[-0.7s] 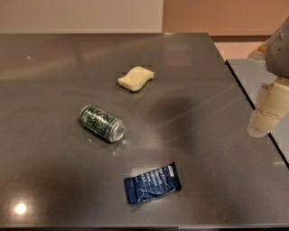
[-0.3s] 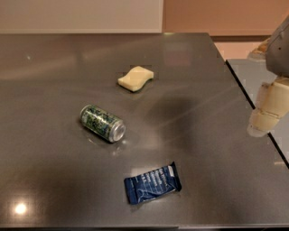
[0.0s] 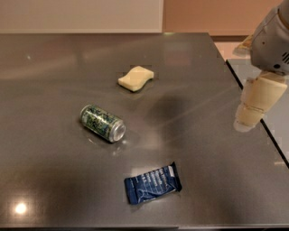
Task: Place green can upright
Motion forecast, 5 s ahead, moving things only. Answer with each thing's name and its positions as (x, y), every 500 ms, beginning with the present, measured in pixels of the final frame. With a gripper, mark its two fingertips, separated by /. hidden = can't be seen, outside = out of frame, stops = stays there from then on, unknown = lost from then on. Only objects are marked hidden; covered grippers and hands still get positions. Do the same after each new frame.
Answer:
robot gripper: (242, 129)/(236, 53) (211, 126)/(206, 55) (182, 127)/(182, 61) (154, 129)/(159, 65) (129, 131)/(140, 70) (107, 136)/(123, 77) (88, 148)/(109, 88) (76, 154)/(106, 97) (70, 154)/(105, 99) (74, 148)/(104, 103) (86, 135)/(102, 113)

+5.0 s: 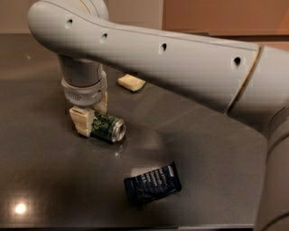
green can: (102, 125) (103, 119) (103, 113) (104, 105) (112, 98) (130, 95) (144, 95) (154, 99) (158, 102) (160, 104) (162, 105)
robot gripper: (86, 135)/(102, 113) (86, 128)/(101, 106) (86, 120)/(101, 99) (88, 111)/(100, 91) (96, 102)/(107, 81) (116, 96)/(125, 75) (133, 95)/(141, 75) (147, 98)/(154, 79) (152, 101)/(159, 83) (155, 104)/(162, 85) (157, 106)/(164, 87)

